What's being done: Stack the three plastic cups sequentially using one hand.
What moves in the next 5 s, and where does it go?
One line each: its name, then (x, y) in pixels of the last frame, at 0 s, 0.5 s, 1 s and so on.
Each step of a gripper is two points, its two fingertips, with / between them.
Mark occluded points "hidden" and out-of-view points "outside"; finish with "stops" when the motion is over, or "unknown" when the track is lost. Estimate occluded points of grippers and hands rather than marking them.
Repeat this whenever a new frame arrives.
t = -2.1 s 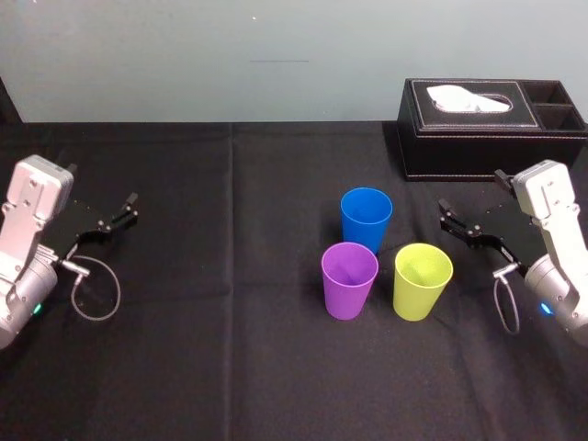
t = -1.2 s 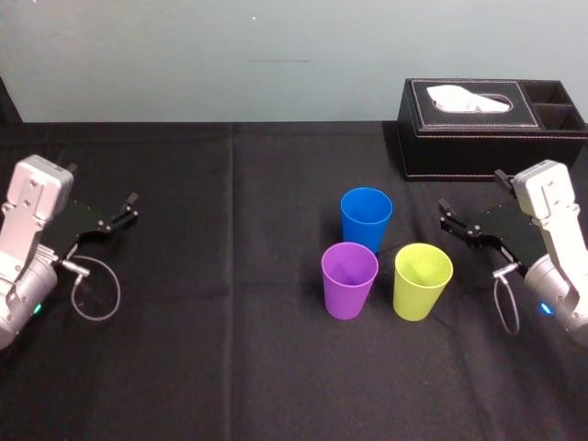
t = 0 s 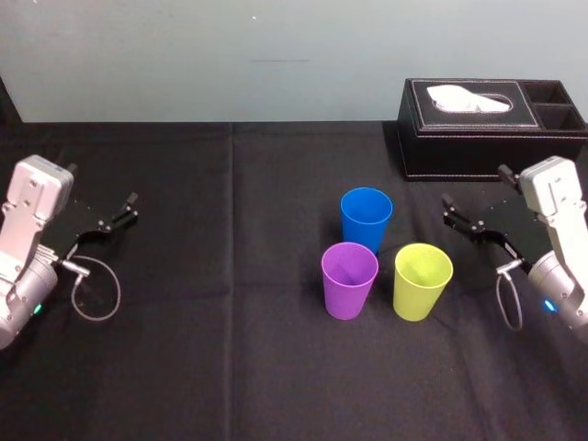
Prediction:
robot's right gripper: (445, 196)/(497, 171) (458, 202)/(513, 176) (475, 267)/(527, 237) (438, 326)/(484, 293) (408, 314)/(453, 281) (408, 297)/(456, 269) (400, 288)/(447, 261) (395, 275)/(441, 249) (385, 274)/(430, 249) stops

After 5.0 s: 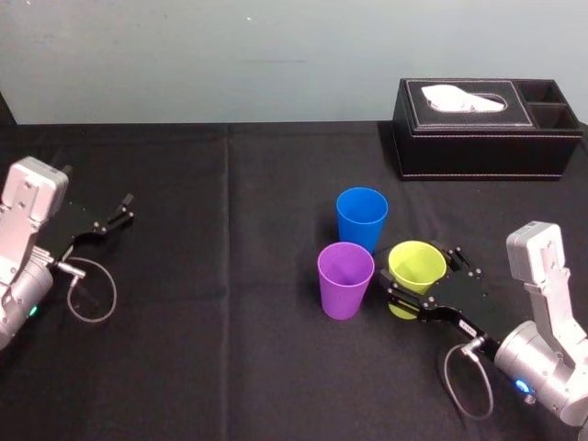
lime green plastic cup: (415, 278) (417, 277) (419, 261) (425, 221) (411, 177) (389, 165) (375, 171) (372, 179) (370, 189) (369, 196) (369, 196)
robot's right gripper: (385, 273)/(431, 248) (388, 270)/(425, 249) (390, 262)/(425, 241) (396, 212)/(433, 191) (380, 163)/(416, 143) (354, 152)/(389, 132) (344, 163)/(377, 143) (342, 172)/(375, 151) (341, 184)/(372, 163) (341, 191)/(372, 170) (341, 190)/(373, 169)

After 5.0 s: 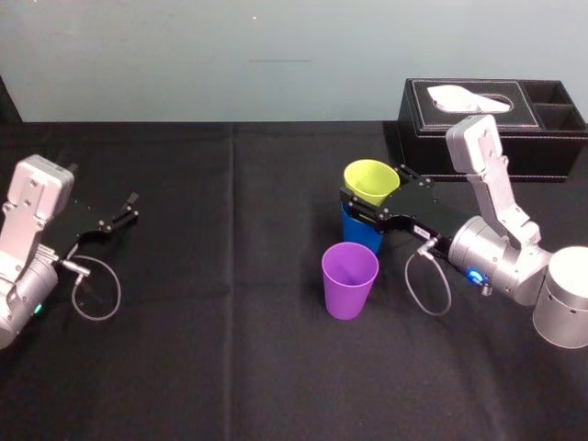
lime green plastic cup: (369, 196) (369, 196) (369, 200) (369, 204) (368, 209) (367, 213) stops
robot's right gripper: (341, 190)/(373, 169) (341, 190)/(373, 169) (341, 195)/(373, 174) (342, 196)/(374, 175) (337, 200)/(379, 172) (340, 185)/(383, 155) (363, 221)/(404, 186) (373, 279)/(414, 242) (359, 309)/(398, 272) (341, 299)/(381, 264) (325, 289)/(365, 254)

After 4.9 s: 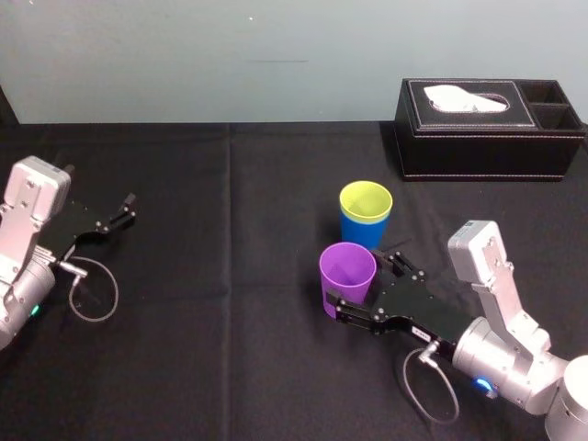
purple plastic cup: (348, 279) (348, 279) (348, 279) (348, 279) (348, 277) (356, 258) (369, 215) (381, 172) (379, 166) (375, 170) (373, 177)
robot's right gripper: (328, 291)/(369, 256) (317, 287)/(358, 251) (315, 283)/(355, 248) (317, 281)/(352, 251) (321, 279)/(351, 252) (326, 261)/(356, 234) (340, 210)/(372, 185) (353, 164)/(386, 140) (351, 159)/(383, 136) (347, 165)/(379, 142) (346, 173)/(377, 150)

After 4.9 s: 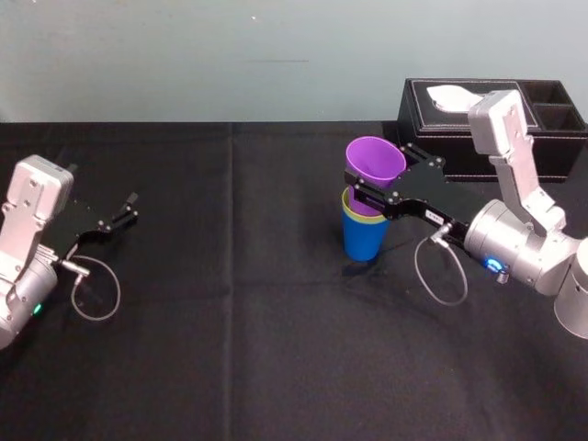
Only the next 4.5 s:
purple plastic cup: (373, 175) (371, 186) (371, 191) (370, 196) (370, 199) (367, 207) stops
robot's right gripper: (346, 171)/(377, 149) (344, 182)/(375, 159) (344, 191)/(375, 169) (344, 195)/(374, 173) (343, 196)/(376, 173) (340, 197)/(382, 167) (370, 170)/(420, 145) (426, 172)/(485, 159) (432, 181)/(492, 169) (432, 180)/(491, 168)

